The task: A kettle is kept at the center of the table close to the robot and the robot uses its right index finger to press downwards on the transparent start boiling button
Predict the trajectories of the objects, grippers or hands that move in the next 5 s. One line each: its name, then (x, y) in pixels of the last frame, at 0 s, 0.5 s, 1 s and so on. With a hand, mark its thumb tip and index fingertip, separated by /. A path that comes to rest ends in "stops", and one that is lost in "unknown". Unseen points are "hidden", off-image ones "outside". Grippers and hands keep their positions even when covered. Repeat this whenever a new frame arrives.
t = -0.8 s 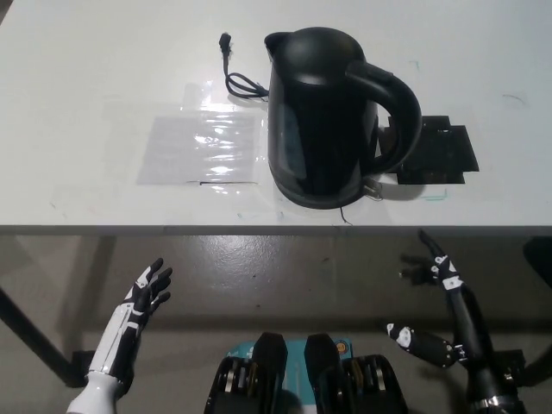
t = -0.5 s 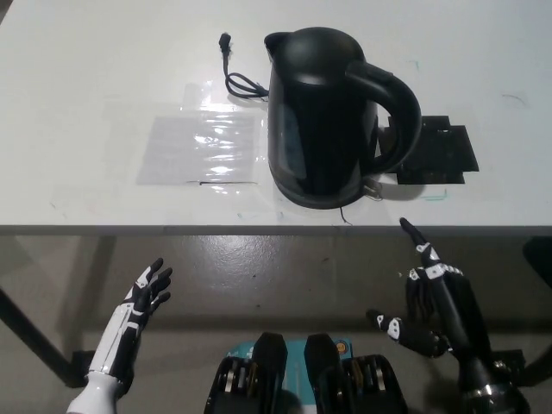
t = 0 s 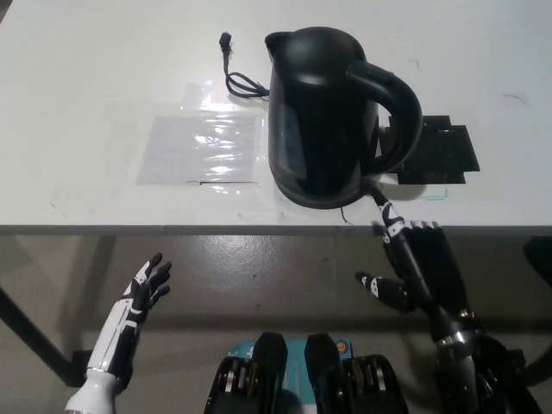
left robot hand: (146, 285)/(160, 254) (145, 279)/(159, 249) (144, 276)/(159, 245) (144, 276)/(159, 244) (144, 276)/(159, 244) (144, 274)/(159, 242) (144, 271)/(159, 239) stops
right robot hand: (358, 275)/(368, 184) (374, 276)/(376, 186) (384, 275)/(381, 186) (383, 272)/(380, 184) (382, 273)/(378, 185) (381, 274)/(376, 186) (380, 269)/(375, 183) (379, 270)/(375, 183) (379, 267)/(374, 180) (375, 264)/(374, 177) (365, 292)/(370, 194)

